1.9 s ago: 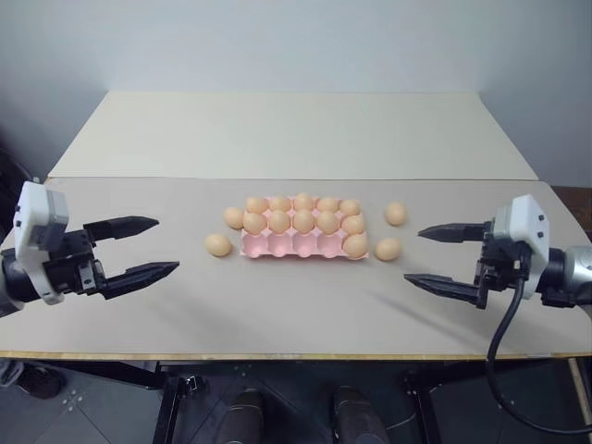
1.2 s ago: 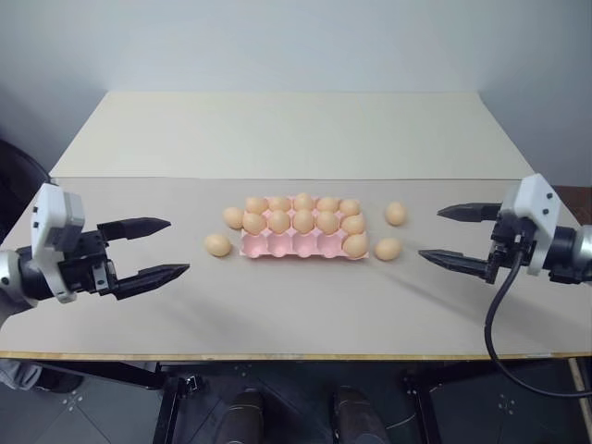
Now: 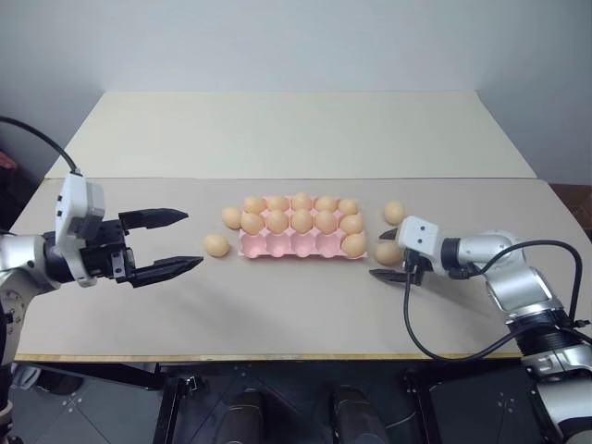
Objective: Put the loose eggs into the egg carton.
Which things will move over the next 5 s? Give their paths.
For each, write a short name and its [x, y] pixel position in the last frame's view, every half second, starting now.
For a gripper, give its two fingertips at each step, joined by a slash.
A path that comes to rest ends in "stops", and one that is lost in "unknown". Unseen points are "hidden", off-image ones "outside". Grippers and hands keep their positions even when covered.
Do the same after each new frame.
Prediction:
brown egg: [388, 253] [397, 252] [324, 224] [320, 235] [321, 238] [319, 239] stops
brown egg: [393, 213] [393, 213] [389, 210] [389, 209] [391, 210] [389, 210] [388, 209] [384, 206] [340, 212] [286, 219] [292, 235]
brown egg: [216, 245] [216, 245] [212, 245] [210, 245] [211, 247] [209, 248] stops
brown egg: [232, 217] [231, 217] [228, 218] [220, 225] [219, 228] [217, 228] [216, 227] stops
left gripper: [189, 216]/[204, 258] [188, 207]/[202, 250] [187, 203]/[201, 245] [178, 205]/[193, 247] [154, 204]/[171, 243] [147, 215]/[166, 252] [152, 209]/[171, 246] [155, 211]/[174, 249] [157, 210]/[176, 248] [160, 207]/[178, 246] [165, 209]/[182, 248]
right gripper: [378, 237]/[369, 271] [382, 241]/[376, 257] [308, 211]/[302, 231] [306, 209]/[292, 243] [381, 195]/[360, 234] [432, 211]/[408, 248] [409, 199]/[382, 222] [389, 195]/[367, 212] [344, 203]/[325, 219] [292, 212]/[274, 229] [319, 175]/[294, 207]

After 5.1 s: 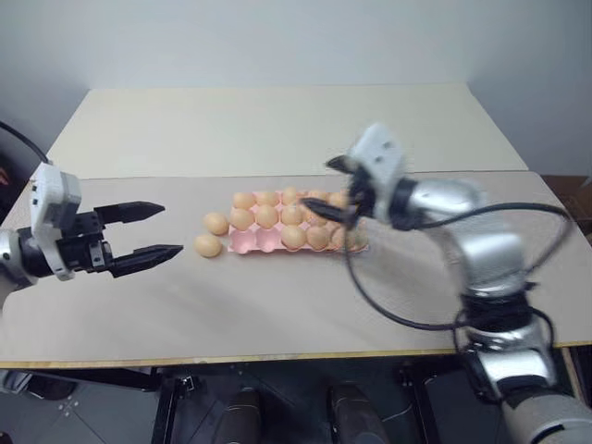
brown egg: [207, 245] [205, 246] [210, 245] [207, 246] [191, 249] [248, 218] [274, 237] stops
brown egg: [216, 224] [214, 225] [219, 223] [219, 223] [217, 224] [228, 222] [223, 223] [223, 223] [223, 224] [227, 223] [221, 221]
left gripper: [166, 208]/[183, 247] [117, 216]/[142, 251] [188, 228]/[212, 254] [195, 234]/[221, 252] [183, 241]/[203, 252] [241, 208]/[260, 227] [267, 216]/[284, 249] [204, 223]/[226, 254] [128, 235]/[156, 266] [179, 202]/[206, 226] [207, 207]/[233, 223]
right gripper: [325, 165]/[300, 200] [434, 212]/[411, 249] [409, 208]/[386, 245] [408, 206]/[383, 243] [406, 206]/[380, 243] [407, 209]/[380, 244] [413, 208]/[383, 242] [411, 212]/[386, 248] [408, 215]/[387, 253] [405, 210]/[383, 249] [408, 205]/[385, 246]

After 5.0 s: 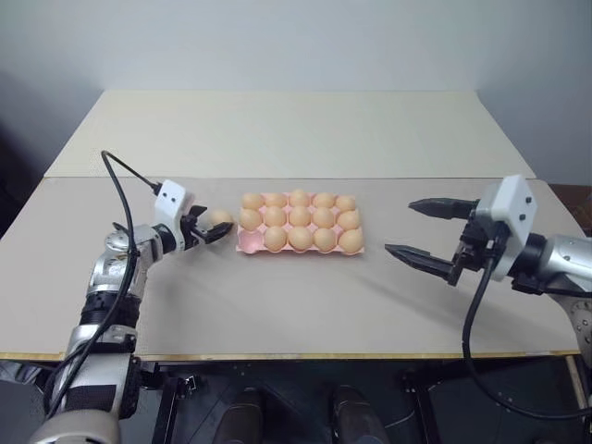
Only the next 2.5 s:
brown egg: [221, 221] [215, 222] [212, 222] [221, 224] [233, 233] [244, 240]
left gripper: [207, 207]/[233, 223] [208, 211]/[232, 225] [207, 212]/[228, 225] [214, 209]/[230, 230] [186, 207]/[207, 236] [144, 207]/[170, 244]

